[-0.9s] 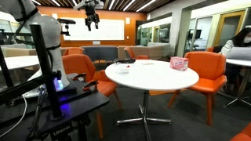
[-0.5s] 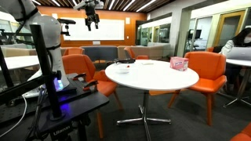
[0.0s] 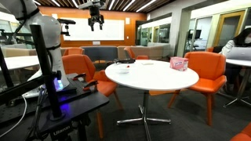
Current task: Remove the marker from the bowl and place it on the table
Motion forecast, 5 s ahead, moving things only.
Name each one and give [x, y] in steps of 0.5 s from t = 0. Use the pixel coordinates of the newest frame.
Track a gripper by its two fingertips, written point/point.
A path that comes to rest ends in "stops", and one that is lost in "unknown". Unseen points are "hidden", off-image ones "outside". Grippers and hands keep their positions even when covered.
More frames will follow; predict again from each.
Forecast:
gripper: [101, 30]/[93, 31] [116, 36]/[107, 37] [123, 44]/[113, 45] [123, 44]/[114, 45] [128, 50]/[118, 52] [129, 57]/[120, 58] [128, 61]/[120, 62] [130, 63]/[122, 63] [130, 66]/[123, 66] [131, 67]/[125, 67] [129, 67]/[127, 67]

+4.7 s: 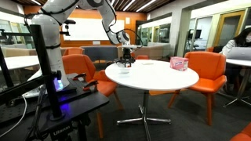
white marker with red cap: [124, 69] [124, 69] [124, 65] [123, 60] [118, 61] [115, 65] [113, 66] [113, 68] stops
gripper: [130, 67]/[125, 67] [129, 67]/[128, 67] [130, 65]/[128, 65] [129, 58]/[127, 58] [122, 59]/[121, 59] [117, 63]/[115, 63] [114, 64]/[112, 64] [114, 66]/[112, 66] [116, 65]/[110, 66] [115, 62]/[107, 62] [115, 55]/[106, 56]

